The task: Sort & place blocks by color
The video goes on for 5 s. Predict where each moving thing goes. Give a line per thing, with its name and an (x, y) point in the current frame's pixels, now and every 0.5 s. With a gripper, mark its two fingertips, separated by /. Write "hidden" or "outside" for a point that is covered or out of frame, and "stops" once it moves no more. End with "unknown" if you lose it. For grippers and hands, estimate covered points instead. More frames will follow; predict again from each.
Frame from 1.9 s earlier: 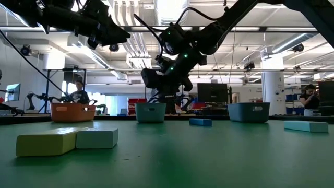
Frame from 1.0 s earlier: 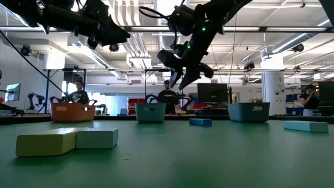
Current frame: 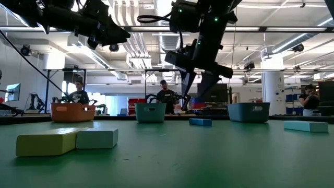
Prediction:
blue block: (200, 122) (200, 122) (201, 122) (201, 122) (200, 122) (194, 101) (181, 67) (174, 33) (172, 15) stops
robot's left gripper: (126, 39)/(129, 36) (126, 39)/(129, 36) (126, 39)/(129, 36) (126, 39)/(129, 36) (126, 39)/(129, 35) (126, 38)/(129, 35) (129, 35)/(131, 29) (135, 16)/(135, 8) (153, 18)/(153, 10) (162, 22)/(162, 9) (177, 19)/(177, 4)
robot's right gripper: (185, 96)/(198, 97) (194, 105)/(208, 106) (199, 115)/(213, 115) (199, 124)/(211, 123) (203, 123)/(207, 122) (198, 102)/(201, 102) (184, 70)/(186, 73) (176, 37)/(176, 41) (173, 18)/(173, 23) (173, 18)/(173, 23) (173, 21)/(173, 25)

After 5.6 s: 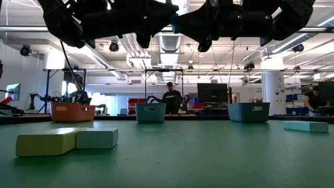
blue block: (172, 16) (173, 24) (165, 54) (151, 69) (149, 85) hidden hidden (150, 110) stops
robot's left gripper: (175, 15)/(175, 10) (175, 20)/(176, 16) (169, 52)/(171, 50) (150, 69)/(151, 70) (150, 86)/(150, 87) (151, 100)/(151, 100) (154, 103)/(154, 103) (154, 102)/(153, 103) (154, 83)/(155, 84) (159, 55)/(160, 54) (154, 33)/(155, 28)
robot's right gripper: (173, 22)/(173, 26) (176, 23)/(176, 32) (200, 31)/(201, 38) (207, 36)/(207, 41) (207, 36)/(208, 41) (208, 38)/(208, 43) (208, 38)/(208, 43) (208, 38)/(208, 43) (208, 39)/(209, 43) (209, 40)/(209, 45) (208, 54)/(212, 63)

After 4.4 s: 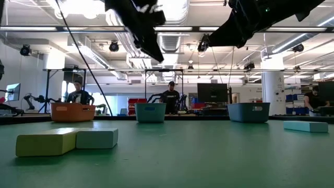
light teal block: (306, 126) (306, 126) (306, 126) (306, 126) (307, 126) (307, 126) (286, 118) (210, 55) (175, 13) (169, 7) (169, 7)
robot's left gripper: (160, 61)/(161, 61) (155, 36)/(156, 32) (152, 27)/(153, 23) (152, 27)/(153, 23) (152, 27)/(153, 23) (152, 27)/(153, 23) (152, 27)/(153, 23) (156, 23)/(156, 17) (161, 3)/outside (164, 5)/outside outside
robot's right gripper: (209, 40)/(209, 45) (208, 49)/(211, 57) (242, 94)/(250, 101) (287, 97)/(302, 96) (297, 119)/(311, 113) (306, 131)/(321, 125) (304, 130)/(309, 127) (207, 58)/(210, 60) (172, 9)/(173, 14) (168, 11)/(169, 16) (168, 12)/(169, 17)

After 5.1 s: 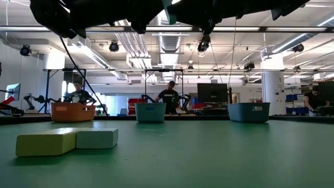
light teal block: (169, 7) (142, 34) (115, 62) (94, 85) (87, 96) hidden hidden hidden hidden hidden hidden
yellow block: (52, 142) (52, 142) (52, 142) (52, 142) (52, 142) (52, 142) (52, 142) (52, 142) (52, 142) (55, 141) (71, 135)
robot's left gripper: outside outside (141, 58)/(144, 59) (92, 86)/(97, 89) (88, 91)/(95, 95) (88, 90)/(97, 95) (107, 77)/(114, 79) (119, 68)/(118, 65) (81, 75)/(76, 73) (66, 122)/(66, 122) (78, 123)/(78, 123)
robot's right gripper: (168, 12)/(169, 17) (168, 12)/(170, 20) (186, 23)/(190, 31) (185, 32)/(190, 39) (185, 32)/(190, 39) (185, 32)/(190, 40) (187, 35)/(191, 43) (192, 35)/(195, 43) (195, 35)/(196, 42) (199, 35)/(199, 43) (199, 35)/(199, 42)

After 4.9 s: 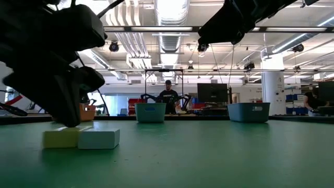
yellow block: (67, 137) (83, 130) (83, 130) (88, 129) (105, 115) (158, 6) hidden hidden hidden hidden hidden
robot's left gripper: (70, 129)/(70, 129) (83, 104)/(79, 104) (91, 117)/(61, 123) (85, 127)/(65, 133) (96, 115)/(87, 119) (149, 22)/(147, 21) outside outside outside outside outside
robot's right gripper: (199, 35)/(199, 42) (199, 36)/(199, 43) (199, 36)/(200, 44) (200, 39)/(201, 46) (198, 36)/(198, 43) (197, 13)/(196, 22) outside outside outside outside outside

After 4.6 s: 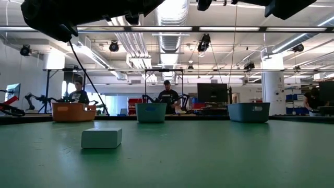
yellow block: hidden hidden hidden (224, 78) (231, 83) hidden hidden (253, 110) stops
robot's left gripper: outside (164, 7)/outside (141, 13)/(148, 6) (139, 8)/(146, 0) (139, 9)/(145, 1) (139, 10)/(146, 2) (140, 11)/(146, 3) (141, 14)/(147, 6) (136, 50)/(129, 46) (121, 69)/(107, 60) (118, 99)/(104, 91)
robot's right gripper: outside outside (196, 51)/(200, 52) (219, 78)/(222, 77) (227, 87)/(230, 86) (241, 94)/(239, 93) (245, 110)/(243, 109) (243, 104)/(240, 101) (224, 77)/(227, 78) (205, 39)/(208, 41) (205, 18)/(206, 23)

